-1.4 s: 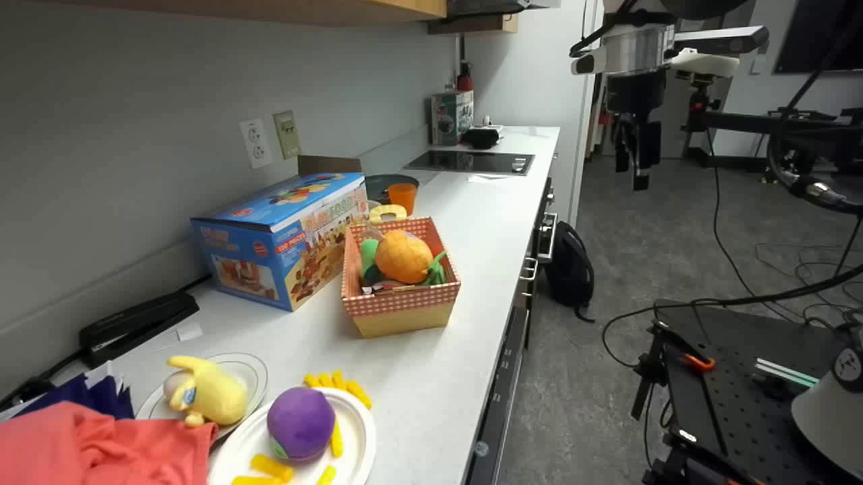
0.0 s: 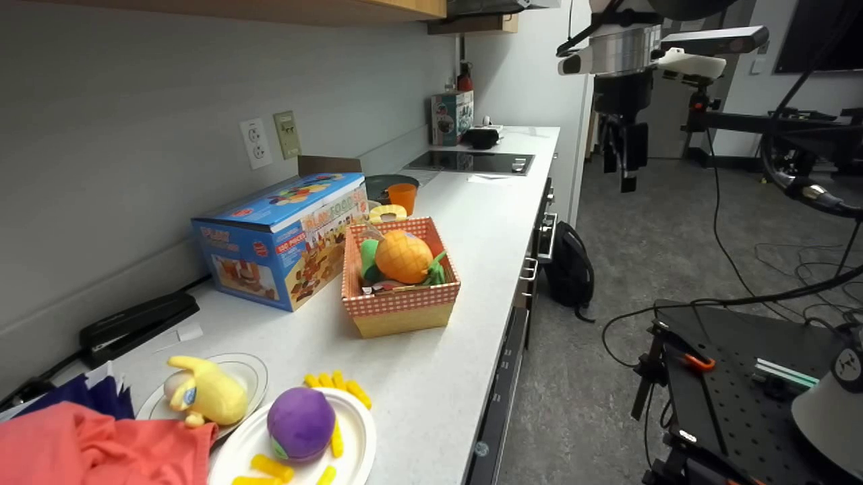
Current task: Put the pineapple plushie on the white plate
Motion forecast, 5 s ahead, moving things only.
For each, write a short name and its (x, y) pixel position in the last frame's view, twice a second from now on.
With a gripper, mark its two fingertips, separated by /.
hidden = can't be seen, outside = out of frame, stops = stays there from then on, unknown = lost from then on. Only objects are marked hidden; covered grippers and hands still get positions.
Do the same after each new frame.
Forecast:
pineapple plushie: (407, 259) (407, 259) (407, 259) (407, 259) (407, 259) (408, 259) (411, 253) (412, 210) (426, 165) (435, 168) (437, 181)
gripper: (609, 171)/(626, 189) (538, 157)/(551, 177) (466, 164)/(472, 187) (412, 190)/(411, 217) (387, 221)/(380, 249) (394, 245)/(386, 273) (397, 251)/(391, 270) (389, 207)/(387, 214) (405, 159)/(403, 165) (415, 165)/(411, 172) (422, 174)/(419, 181)

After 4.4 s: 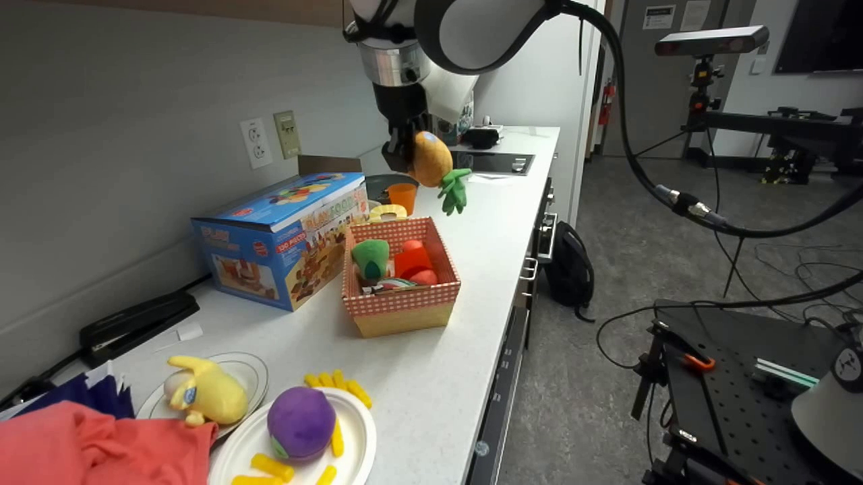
pineapple plushie: (434, 166) (437, 178) (440, 203) (440, 253) (418, 268) (365, 270) (297, 289) (239, 331) (216, 435) (191, 477) (191, 477)
gripper: (413, 163)/(410, 169) (419, 172)/(416, 178) (413, 193)/(411, 199) (423, 264)/(422, 270) (397, 274)/(396, 281) (344, 275)/(344, 283) (258, 293)/(257, 304) (197, 284)/(187, 332) (182, 255)/(162, 322) stops

